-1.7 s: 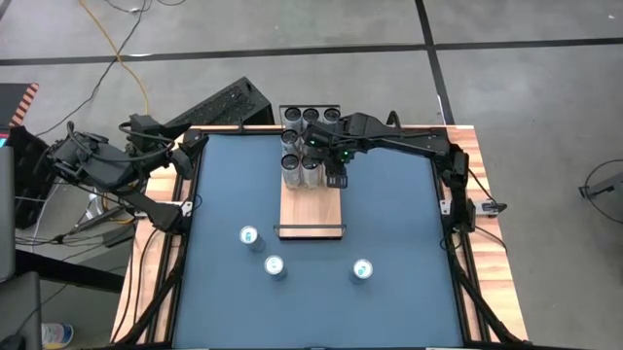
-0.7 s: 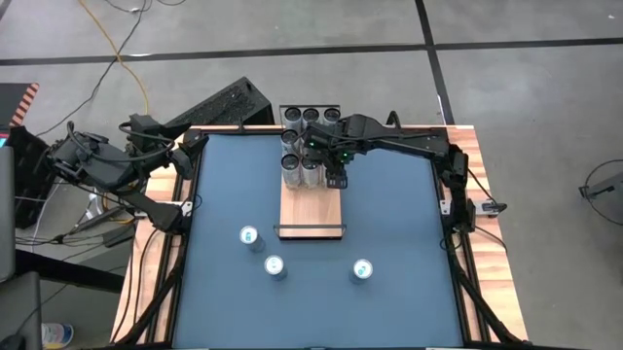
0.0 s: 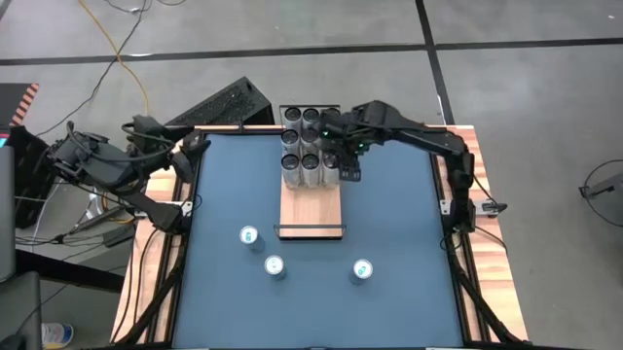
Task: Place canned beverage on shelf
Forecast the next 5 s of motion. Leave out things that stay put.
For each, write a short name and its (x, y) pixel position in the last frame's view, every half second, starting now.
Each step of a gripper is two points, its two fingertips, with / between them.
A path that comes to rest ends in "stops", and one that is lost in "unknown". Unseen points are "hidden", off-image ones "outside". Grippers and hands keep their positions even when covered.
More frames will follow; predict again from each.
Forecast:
robot's left gripper: (197, 125)/(212, 140) (232, 180)/(239, 203) (227, 191)/(233, 211) (220, 201)/(222, 226) (213, 206)/(214, 233) (219, 211)/(223, 234) (234, 214)/(238, 235) (245, 215)/(250, 235) (251, 219)/(256, 240) (252, 223)/(259, 243) (252, 226)/(256, 240)
robot's right gripper: (343, 165)/(344, 145) (347, 174)/(350, 152) (292, 196)/(291, 171) (276, 217)/(280, 192) (262, 232)/(264, 206) (292, 208)/(298, 182) (289, 217)/(295, 191) (288, 227)/(294, 203) (291, 228)/(297, 203) stops

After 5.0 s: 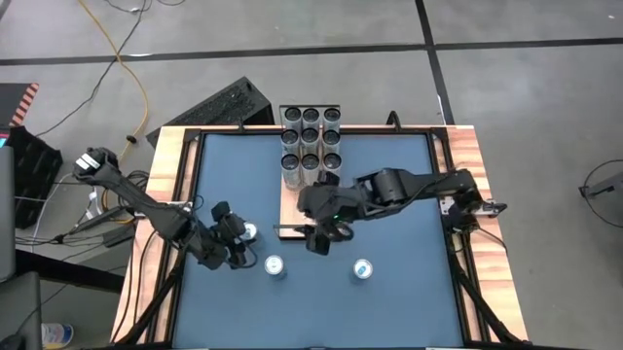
silver can with white top: (251, 235) (257, 216) (265, 205) (275, 201) (289, 197) stops
robot's left gripper: (252, 226)/(256, 240) (258, 208)/(257, 223) (275, 196)/(272, 210) (286, 194)/(282, 207) (288, 183)/(285, 203) (287, 178)/(285, 197) (284, 168)/(284, 188) (254, 192)/(250, 214) (233, 239)/(229, 263) (257, 253)/(263, 276) (274, 250)/(287, 267)
robot's right gripper: (294, 226)/(300, 202) (308, 214)/(312, 187) (312, 208)/(317, 182) (315, 206)/(320, 181) (316, 205)/(321, 180) (316, 205)/(321, 180) (316, 207)/(320, 182) (318, 212)/(322, 186) (297, 257)/(297, 229) (315, 260)/(313, 232) (336, 276)/(331, 248)

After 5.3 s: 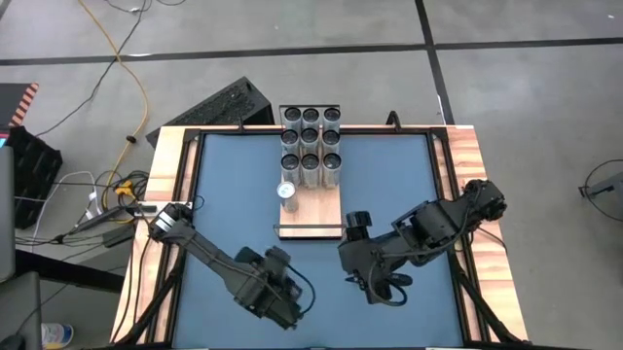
robot's left gripper: (263, 260)/(280, 272) (260, 261)/(279, 270) (266, 261)/(285, 266) (266, 261)/(284, 265) (265, 266)/(283, 270) (273, 263)/(288, 268) (289, 264)/(302, 275) (300, 220)/(310, 235) (316, 169)/(320, 186) (320, 192)/(314, 207) (319, 197)/(311, 210)
robot's right gripper: (345, 278)/(339, 249) (347, 279)/(341, 250) (347, 279)/(341, 251) (347, 279)/(341, 251) (347, 279)/(341, 251) (350, 278)/(343, 250) (364, 278)/(354, 249) (377, 264)/(368, 235) (373, 238)/(369, 209) (368, 226)/(366, 197) (367, 225)/(366, 197)

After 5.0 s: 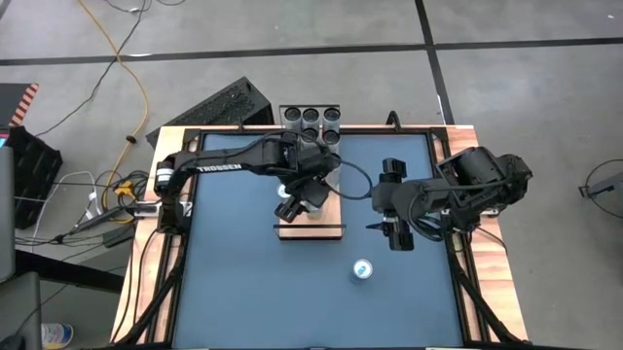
robot's left gripper: (319, 197)/(311, 210) (317, 195)/(307, 208) (318, 192)/(308, 205) (319, 195)/(308, 207) (320, 197)/(308, 209) (323, 193)/(310, 208) (321, 183)/(310, 200) (313, 175)/(313, 195) (311, 179)/(320, 197) (313, 174)/(326, 190) (316, 184)/(327, 201)

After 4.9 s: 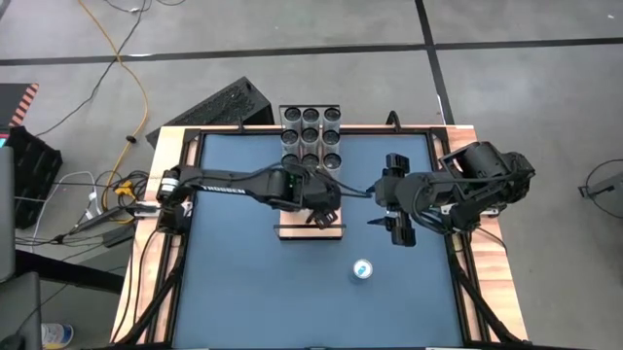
robot's left gripper: (315, 184)/(327, 201) (322, 187)/(333, 204) (319, 188)/(330, 205) (319, 185)/(330, 200) (316, 183)/(326, 200) (314, 190)/(323, 208) (316, 194)/(320, 207) (313, 192)/(313, 207) (307, 189)/(307, 203) (309, 184)/(309, 199) (313, 183)/(314, 198)

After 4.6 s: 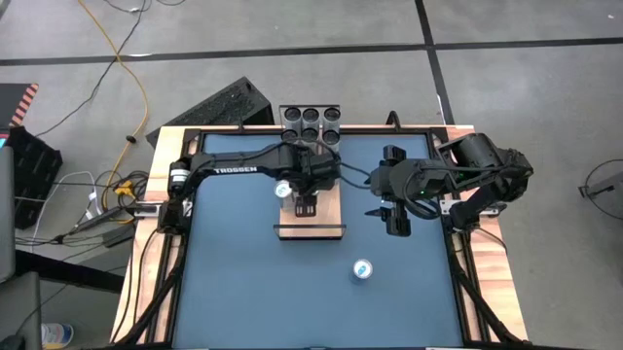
robot's left gripper: (311, 184)/(311, 198) (313, 183)/(314, 199) (312, 181)/(314, 199) (284, 163)/(289, 182) (264, 186)/(264, 187) (271, 195)/(271, 195) (278, 192)/(278, 192) (283, 191)/(283, 191) (280, 194)/(280, 194) (276, 181)/(276, 181) (273, 180)/(273, 180)
robot's right gripper: (366, 212)/(366, 185) (366, 211)/(366, 183) (366, 211)/(366, 183) (365, 211)/(366, 183) (365, 210)/(366, 183) (364, 206)/(365, 180) (363, 203)/(365, 176) (363, 200)/(365, 174) (352, 201)/(354, 174) (337, 184)/(336, 169) (313, 206)/(313, 206)

